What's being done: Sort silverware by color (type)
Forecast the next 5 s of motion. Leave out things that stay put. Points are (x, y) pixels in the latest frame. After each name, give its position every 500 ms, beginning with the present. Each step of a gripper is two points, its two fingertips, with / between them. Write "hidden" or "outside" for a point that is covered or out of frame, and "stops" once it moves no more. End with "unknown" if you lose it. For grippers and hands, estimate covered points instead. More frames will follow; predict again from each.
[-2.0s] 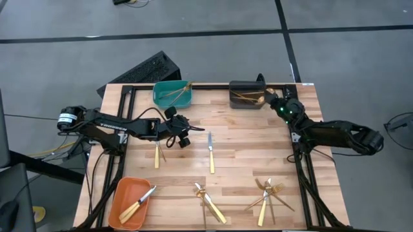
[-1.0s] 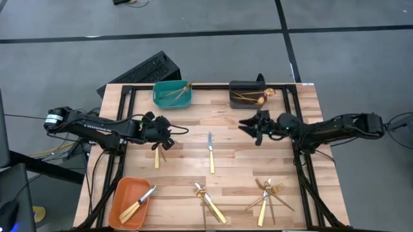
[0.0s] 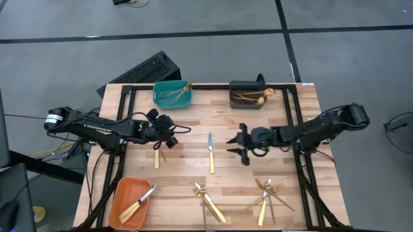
yellow-handled knife: (211, 153) (211, 153) (211, 153) (212, 152) (217, 148) (215, 146) (214, 145) (214, 145) (212, 142) (210, 142) (209, 142)
robot's left gripper: (172, 121)/(176, 126) (173, 123)/(177, 128) (173, 123)/(177, 129) (173, 124)/(177, 130) (174, 124)/(178, 129) (181, 130)/(184, 135) (182, 131)/(185, 137) (187, 132)/(189, 138) (194, 137)/(196, 143) (196, 139)/(196, 146) (194, 140)/(194, 147)
robot's right gripper: (226, 150)/(226, 143) (227, 156)/(225, 149) (217, 158)/(212, 153) (214, 156)/(210, 152) (215, 151)/(214, 147) (212, 152)/(210, 145) (211, 150)/(209, 145) (211, 149)/(210, 146) (207, 143)/(207, 141) (204, 144)/(204, 141) (202, 145)/(202, 142)

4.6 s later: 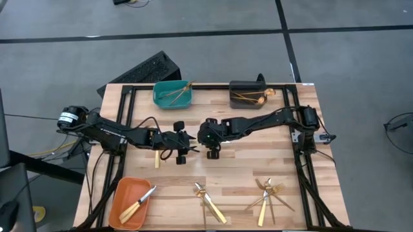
yellow-handled knife: (209, 142) (208, 142) (206, 136) (204, 130) (202, 126) (201, 124) (205, 127) (207, 126) (208, 131) (209, 135) (186, 154)
robot's left gripper: (196, 139)/(196, 146) (193, 140)/(194, 147) (193, 142)/(193, 145) (191, 134)/(192, 137) (189, 133)/(190, 136) (189, 130)/(190, 133) (190, 133)/(191, 135) (195, 136)/(197, 145) (200, 133)/(202, 142) (201, 137)/(201, 138) (171, 159)/(172, 159)
robot's right gripper: (203, 144)/(203, 142) (202, 145)/(202, 142) (202, 145)/(202, 142) (205, 138)/(206, 129) (213, 127)/(214, 124) (209, 130)/(210, 127) (210, 124)/(210, 122) (209, 127)/(209, 127) (206, 137)/(206, 137) (205, 139)/(205, 137) (205, 137)/(205, 132)

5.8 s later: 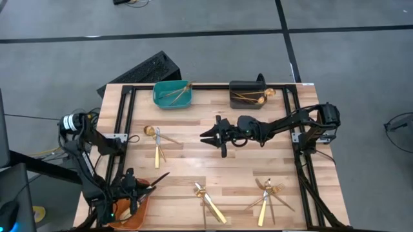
yellow-handled knife: (150, 186) (151, 188) (146, 191) (147, 188) (148, 186) (148, 184) (148, 184) (147, 185) (145, 187) (141, 192) (140, 193)
orange plastic bin: (130, 204) (129, 205) (130, 205) (133, 199) (136, 192) (138, 187) (139, 187) (138, 187) (136, 190) (132, 196) (133, 197)
yellow-handled knife: (137, 203) (137, 204) (137, 204) (140, 199) (143, 193) (146, 188) (146, 189) (145, 189) (143, 192) (140, 197) (140, 197)
yellow-handled knife: (138, 206) (138, 206) (138, 206) (142, 200) (145, 195) (148, 190) (148, 191) (148, 191) (146, 195) (142, 200) (142, 200)
robot's left gripper: (152, 188)/(152, 189) (151, 191)/(151, 192) (144, 193)/(145, 194) (142, 196)/(143, 198) (145, 184)/(148, 191) (150, 165)/(155, 171) (158, 163)/(161, 169) (164, 152)/(168, 157) (155, 169)/(157, 173) (158, 170)/(160, 174) (159, 168)/(164, 179)
robot's right gripper: (200, 139)/(200, 135) (198, 151)/(197, 146) (198, 151)/(198, 146) (199, 151)/(198, 147) (198, 151)/(198, 146) (199, 147)/(199, 143) stops

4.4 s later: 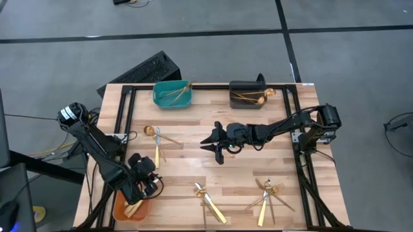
robot's left gripper: (156, 170)/(158, 174) (158, 168)/(163, 177) (158, 167)/(164, 178) (157, 157)/(162, 166) (159, 142)/(164, 149) (158, 133)/(163, 138) stops
robot's right gripper: (200, 148)/(201, 144) (200, 148)/(200, 144) (200, 148)/(201, 144) (200, 148)/(201, 144) (198, 141)/(199, 137) (181, 143)/(182, 140) (184, 151)/(185, 147) (175, 138)/(176, 134) (168, 140)/(169, 136) (172, 143)/(173, 139) (177, 142)/(177, 142)

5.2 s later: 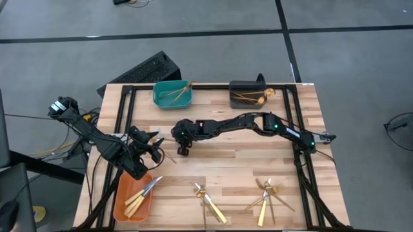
gold spoon: (164, 139) (178, 137) (178, 137) (178, 137) (179, 132) (181, 126) (183, 119) (190, 126) (196, 127) (201, 124) (205, 124)
yellow-handled knife: (156, 149) (165, 151) (165, 151) (165, 151) (166, 149) (168, 146) (169, 143) stops
gold fork: (164, 151) (173, 153) (173, 153) (173, 153) (175, 154) (178, 155) (181, 156) stops
robot's left gripper: (159, 132)/(164, 138) (159, 133)/(164, 138) (158, 133)/(163, 138) (158, 133)/(163, 138) (158, 133)/(163, 138) (158, 133)/(163, 138) (158, 133)/(164, 138) (168, 134)/(174, 140) (185, 127)/(190, 133) (194, 118)/(199, 124) (200, 117)/(203, 124)
robot's right gripper: (179, 141)/(180, 141) (202, 140)/(202, 139) (195, 142)/(195, 140) (180, 140)/(181, 135) (183, 141)/(183, 138) (184, 137)/(185, 136) (186, 123)/(186, 122) (193, 129)/(193, 128) (199, 125)/(199, 125) (202, 124)/(202, 124) (205, 124)/(205, 123)

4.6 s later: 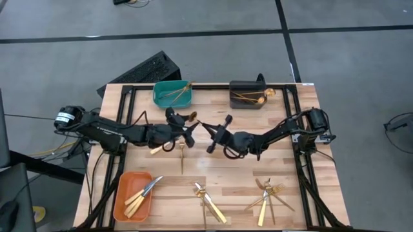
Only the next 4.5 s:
gold spoon: (202, 124) (205, 124) (208, 127) (205, 130) (196, 134) (194, 135) (206, 128) (232, 108) (250, 95) (251, 95)
robot's left gripper: (194, 116)/(199, 122) (202, 117)/(205, 124) (210, 122)/(210, 123) (206, 127)/(206, 127) (204, 134)/(204, 135) (203, 136)/(203, 136) (199, 131)/(201, 134) (189, 124)/(192, 128) (184, 125)/(187, 129) (184, 124)/(187, 129)
robot's right gripper: (203, 124)/(204, 123) (205, 124)/(205, 123) (205, 125)/(205, 125) (207, 127)/(209, 123) (207, 134)/(210, 124) (200, 131)/(202, 127) (211, 120)/(211, 119) (245, 102)/(245, 101) (263, 90)/(263, 90) (267, 89)/(268, 89)

